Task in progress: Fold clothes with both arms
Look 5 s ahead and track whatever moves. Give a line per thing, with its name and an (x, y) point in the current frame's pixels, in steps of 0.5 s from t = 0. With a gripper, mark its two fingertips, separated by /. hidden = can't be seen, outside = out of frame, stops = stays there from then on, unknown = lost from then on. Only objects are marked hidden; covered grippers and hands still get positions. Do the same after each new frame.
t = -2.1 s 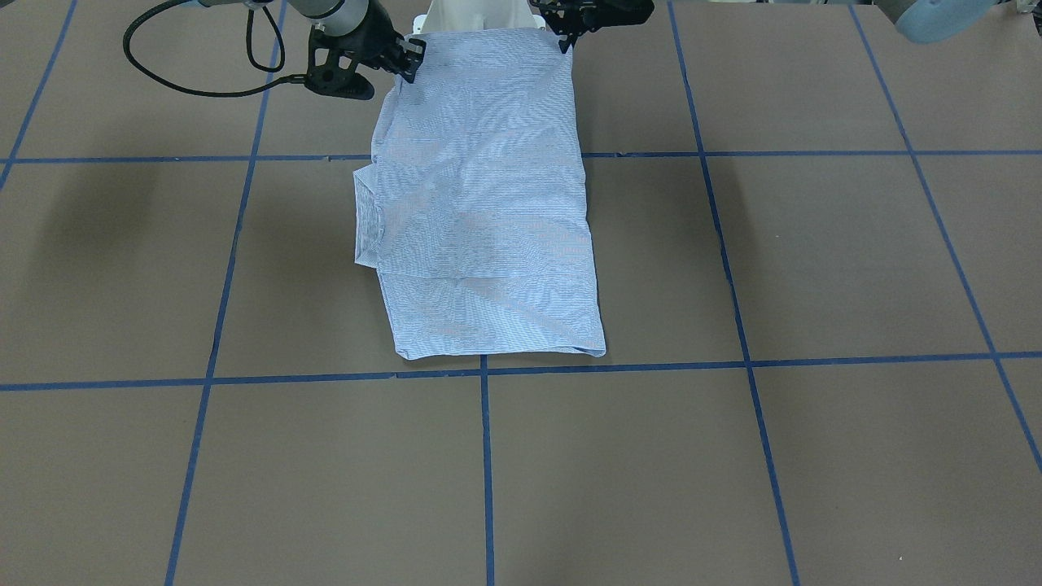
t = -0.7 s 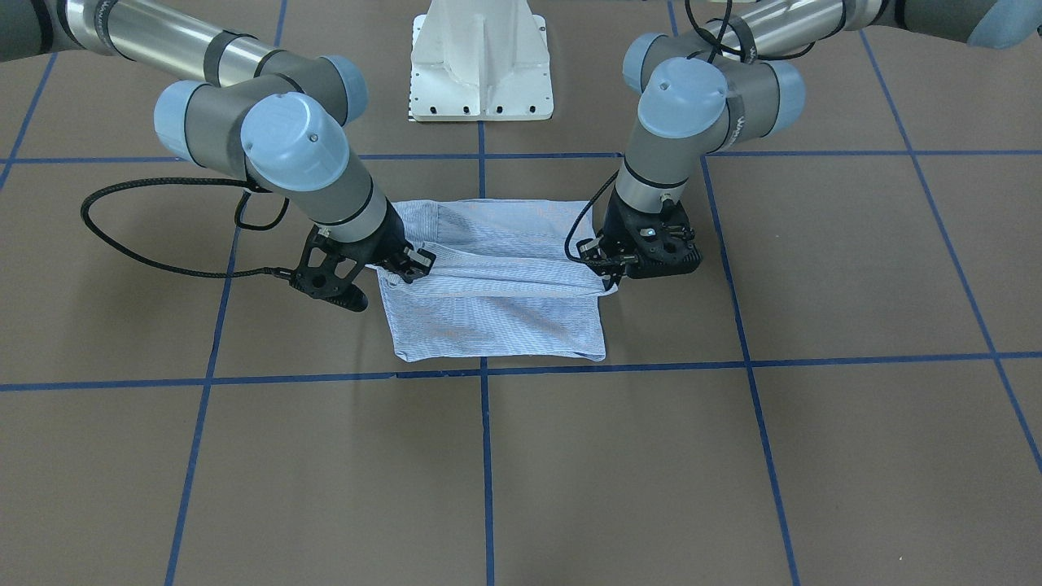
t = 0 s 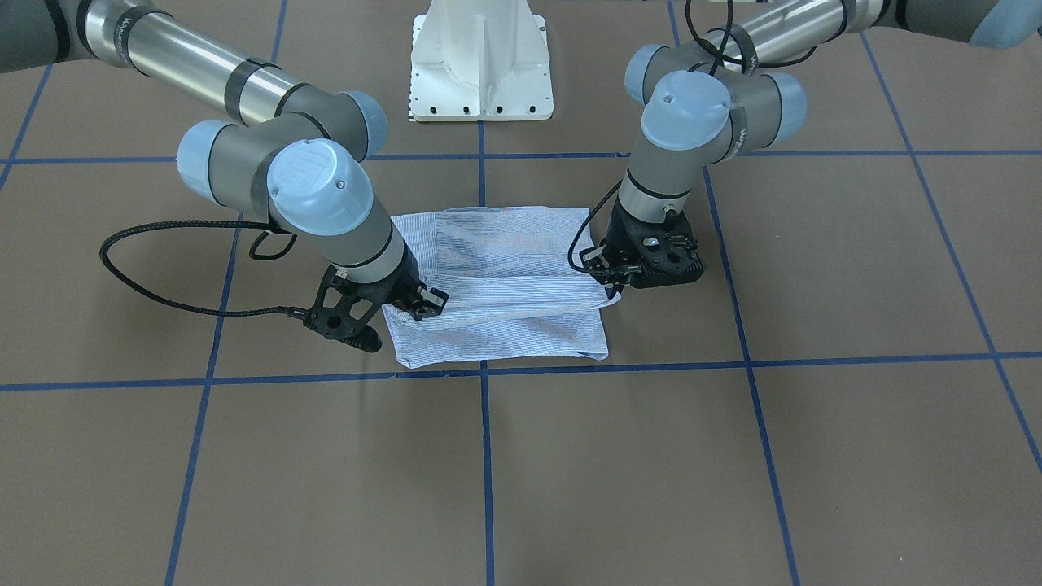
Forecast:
robot's left gripper: (611, 295)/(611, 296) (625, 294)/(595, 297) (670, 301)/(613, 310) (741, 310)/(681, 316) (757, 309)/(697, 316) (762, 310)/(702, 317) (780, 315)/(720, 324) (798, 296)/(737, 303) (896, 268)/(828, 267) outside/(1029, 261) outside
robot's right gripper: (419, 314)/(416, 313) (432, 327)/(406, 319) (466, 314)/(411, 300) (499, 278)/(444, 273) (503, 287)/(446, 291) (505, 344)/(447, 348) (515, 406)/(452, 412) (470, 396)/(402, 401) (276, 362)/(195, 373) outside outside

